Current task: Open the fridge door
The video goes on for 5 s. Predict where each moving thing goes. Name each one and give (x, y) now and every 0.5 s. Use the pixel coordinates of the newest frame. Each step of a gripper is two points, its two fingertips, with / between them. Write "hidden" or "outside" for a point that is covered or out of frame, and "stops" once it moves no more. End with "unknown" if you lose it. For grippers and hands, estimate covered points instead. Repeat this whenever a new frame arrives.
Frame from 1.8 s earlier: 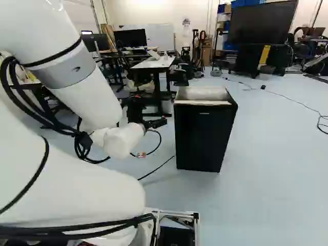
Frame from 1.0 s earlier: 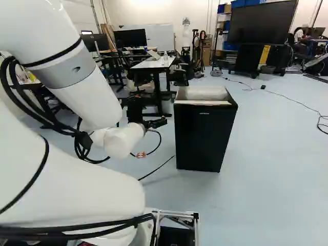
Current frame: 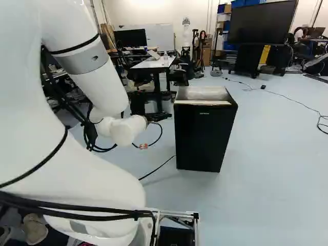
robot's right gripper: (142, 113)/(164, 113) (143, 110)/(164, 110) (146, 110)/(165, 110) (151, 111)/(169, 114) (154, 111)/(172, 115) (156, 110)/(172, 116) (157, 108)/(173, 115) (158, 107)/(173, 115) (159, 108)/(172, 118) (162, 110)/(174, 119) (167, 111)/(177, 121)

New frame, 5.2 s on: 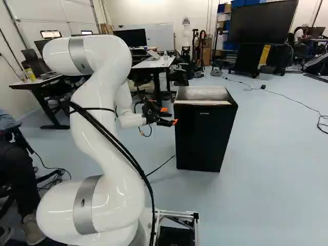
black mini fridge door: (203, 136) (203, 136) (203, 136) (203, 136) (203, 136) (203, 136) (203, 137) (203, 139) (203, 141) (204, 144) (207, 148)
robot's right gripper: (168, 110)/(178, 121) (169, 108)/(179, 119) (171, 107)/(180, 118) (174, 107)/(183, 118) (174, 107)/(183, 118) (174, 108)/(183, 117) (175, 108)/(184, 118) (177, 112)/(187, 122) (179, 116)/(189, 126) (182, 121)/(192, 132) (186, 128)/(196, 140)

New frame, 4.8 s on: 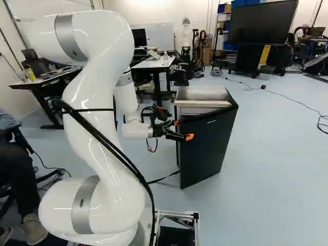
black mini fridge door: (206, 146) (208, 150) (211, 153) (212, 155) (213, 155) (213, 155) (214, 156) (218, 158) (223, 160) (227, 161) (227, 161)
robot's right gripper: (184, 125)/(194, 137) (188, 133)/(198, 146) (192, 138)/(201, 153) (194, 137)/(202, 152) (195, 136)/(203, 151) (197, 134)/(205, 151) (206, 136)/(211, 154) (218, 136)/(221, 155) (229, 136)/(230, 156) (235, 136)/(235, 156) (235, 136)/(235, 156)

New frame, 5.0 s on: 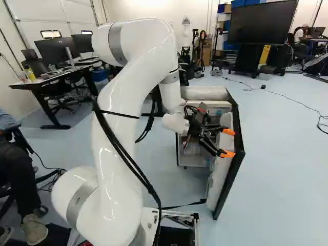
black mini fridge door: (227, 161) (228, 161) (229, 162) (232, 162) (233, 163) (234, 163) (231, 162) (229, 162) (227, 161) (224, 161) (223, 160)
robot's right gripper: (235, 136)/(235, 156) (236, 135)/(236, 156) (238, 133)/(237, 154) (240, 132)/(239, 152) (244, 131)/(243, 152) (241, 132)/(240, 153) (230, 134)/(233, 154) (221, 135)/(226, 154) (220, 135)/(225, 154) (219, 133)/(225, 152) (214, 128)/(223, 146)

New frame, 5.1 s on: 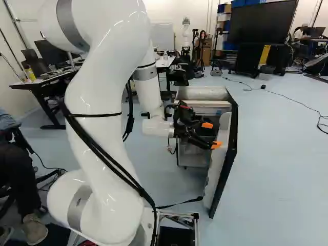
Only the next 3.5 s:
robot's right gripper: (213, 127)/(223, 144) (203, 120)/(217, 135) (189, 113)/(205, 126) (171, 111)/(191, 119) (157, 112)/(178, 117) (148, 115)/(170, 117) (142, 117)/(165, 118) (141, 117)/(164, 118)

